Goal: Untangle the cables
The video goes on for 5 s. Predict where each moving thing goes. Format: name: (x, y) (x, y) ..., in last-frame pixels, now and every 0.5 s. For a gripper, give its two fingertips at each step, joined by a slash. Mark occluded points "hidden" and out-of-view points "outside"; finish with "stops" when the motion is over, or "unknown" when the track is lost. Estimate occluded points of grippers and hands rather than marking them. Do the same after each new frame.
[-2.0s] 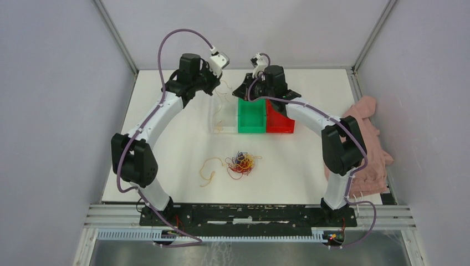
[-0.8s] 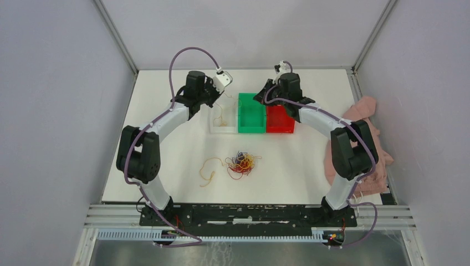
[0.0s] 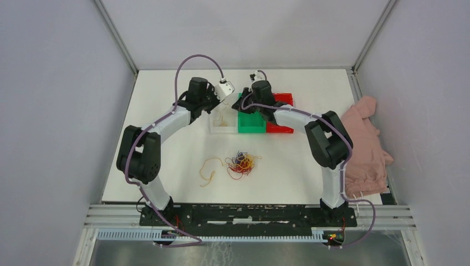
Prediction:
robot's left gripper: (216, 101)/(216, 101) (220, 104)/(220, 104) (221, 104)/(222, 107) (217, 96)/(224, 105) (217, 85)/(227, 99) (219, 100)/(224, 109) (223, 111)/(224, 114) (220, 101)/(227, 118) (215, 130)/(219, 149) (221, 158)/(222, 170) (226, 163)/(226, 167)
robot's right gripper: (233, 106)/(233, 106) (234, 105)/(234, 105) (244, 104)/(244, 104) (246, 113)/(246, 113) (246, 111)/(246, 111) (248, 112)/(248, 112) (251, 115)/(251, 115) (254, 116)/(255, 117) (259, 122)/(260, 123) (262, 127)/(262, 127) (262, 126)/(263, 126)

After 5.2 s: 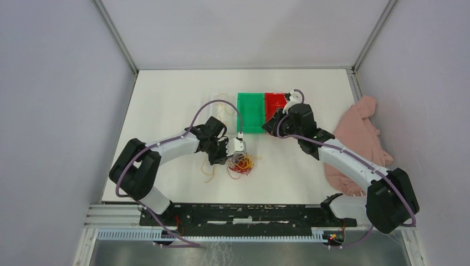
long yellow cable: (229, 166) (222, 164) (215, 164) (212, 163) (212, 164) (213, 161) (217, 149) (216, 137) (216, 128) (216, 112) (208, 97)
yellow cable: (245, 162) (235, 163) (228, 162) (224, 161) (224, 161) (224, 161) (224, 161) (221, 160) (222, 155) (224, 151) (219, 161)
red cable: (239, 167) (229, 164) (223, 164) (220, 163) (220, 163) (220, 163) (220, 163) (218, 162) (221, 158) (225, 154) (219, 162)
purple cable: (241, 161) (231, 160) (225, 159) (222, 159) (222, 159) (222, 159) (222, 159) (218, 158) (223, 155) (228, 154) (221, 166)
robot's left gripper: (224, 162)/(225, 163) (217, 155)/(217, 155) (209, 154)/(209, 168) (192, 147)/(195, 159) (195, 146)/(198, 154) (199, 151)/(199, 151) (211, 128)/(211, 128) (216, 110)/(216, 110) (217, 97)/(217, 97) (210, 73)/(210, 73) (205, 45)/(205, 45)
robot's right gripper: (263, 126)/(263, 126) (259, 127)/(261, 127) (245, 135)/(250, 135) (243, 138)/(248, 138) (244, 138)/(247, 138) (243, 137)/(246, 136) (228, 134)/(237, 130) (216, 136)/(224, 128) (214, 135)/(220, 130) (210, 134)/(216, 131) (215, 145)/(220, 143)

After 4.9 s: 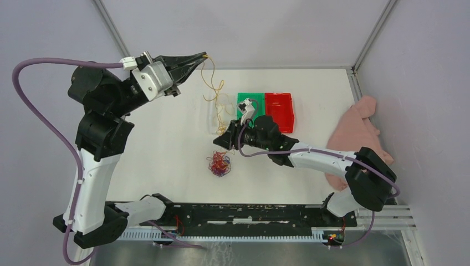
long yellow cable: (215, 98) (187, 93) (158, 88) (151, 83) (181, 78) (205, 78) (216, 81) (223, 87) (225, 95) (226, 102) (227, 110)
yellow cable: (220, 160) (217, 162) (214, 164) stops
robot's left gripper: (207, 54)/(207, 54) (186, 12)/(186, 12) outside outside outside (189, 15)/(189, 15) (205, 31)/(205, 31) (217, 31)/(217, 31) (222, 38)/(222, 38) (217, 60)/(217, 60) (220, 86)/(220, 86)
robot's right gripper: (214, 141)/(218, 139) (218, 151)/(223, 149) (220, 154)/(226, 152) (222, 157)/(230, 155) (225, 148)/(236, 143) (219, 132)/(230, 127) (227, 130)/(238, 127) (239, 125)/(252, 123) (244, 124)/(258, 123) (251, 125)/(265, 125) (255, 126)/(267, 126)

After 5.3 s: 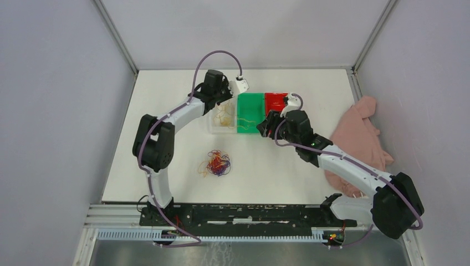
long yellow cable: (228, 115) (224, 110) (220, 107) (217, 107) (217, 107) (222, 110) (225, 112) (225, 114) (225, 115) (224, 112) (224, 110)
robot's left gripper: (224, 91)/(224, 91) (203, 77)/(203, 77) (200, 75)/(200, 75) (192, 77)/(192, 77) (186, 78)/(186, 78) (213, 86)/(213, 86) (223, 92)/(223, 92) (224, 99)/(224, 99) (220, 90)/(227, 103) (214, 117)/(219, 132) (214, 148)/(215, 158)
robot's right gripper: (257, 126)/(268, 126) (240, 120)/(251, 118) (231, 110)/(241, 108) (224, 108)/(232, 107) (220, 102)/(226, 102) (232, 104)/(238, 105) (255, 102)/(260, 103) (259, 107)/(264, 108) (262, 111)/(266, 112) (260, 133)/(269, 133) (252, 161)/(261, 160)

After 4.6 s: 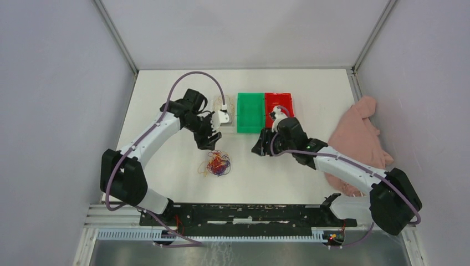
yellow cable: (211, 164) (211, 164) (210, 164) (213, 150) (215, 131) (217, 113) (220, 112) (222, 112) (224, 113) stops
robot's left gripper: (212, 136)/(214, 148) (215, 149)/(216, 158) (215, 157)/(215, 157) (215, 136)/(215, 136) (215, 128)/(215, 128) (212, 105)/(212, 105) (210, 90)/(210, 90) (215, 99)/(215, 99) (223, 101)/(223, 101) (229, 99)/(229, 99) (218, 108)/(218, 108)
robot's right gripper: (253, 149)/(262, 148) (253, 162)/(261, 161) (255, 163)/(261, 162) (238, 147)/(248, 143) (221, 148)/(230, 139) (213, 143)/(223, 135) (221, 145)/(232, 139) (252, 135)/(266, 132) (266, 134)/(281, 133) (270, 136)/(285, 134) (270, 137)/(285, 137)

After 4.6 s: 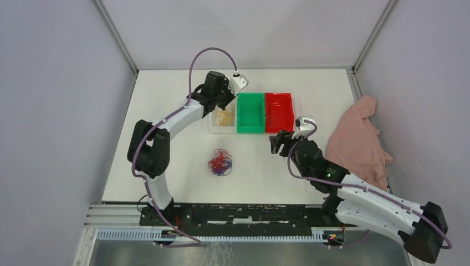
red cable: (220, 161) (220, 161) (220, 161) (220, 161) (220, 161) (220, 159) (219, 157) (215, 155) (210, 156) (204, 154) (206, 153)
purple cable: (221, 166) (221, 166) (221, 166) (221, 166) (221, 166) (221, 166) (219, 165) (222, 165) (257, 160) (272, 161) (266, 162)
robot's left gripper: (229, 99)/(229, 99) (219, 109)/(219, 109) (221, 104)/(230, 115) (213, 92)/(225, 109) (206, 149)/(213, 164) (213, 153)/(217, 163) (212, 158)/(212, 158) (206, 153)/(206, 153) (187, 147)/(187, 147) (189, 146)/(189, 146) (202, 137)/(202, 137)
robot's right gripper: (270, 136)/(285, 135) (271, 138)/(285, 137) (271, 139)/(285, 138) (268, 141)/(284, 139) (262, 147)/(278, 144) (245, 160)/(257, 159) (223, 166)/(234, 165) (233, 164)/(233, 164) (261, 155)/(261, 155) (271, 159)/(277, 159) (235, 153)/(246, 145)

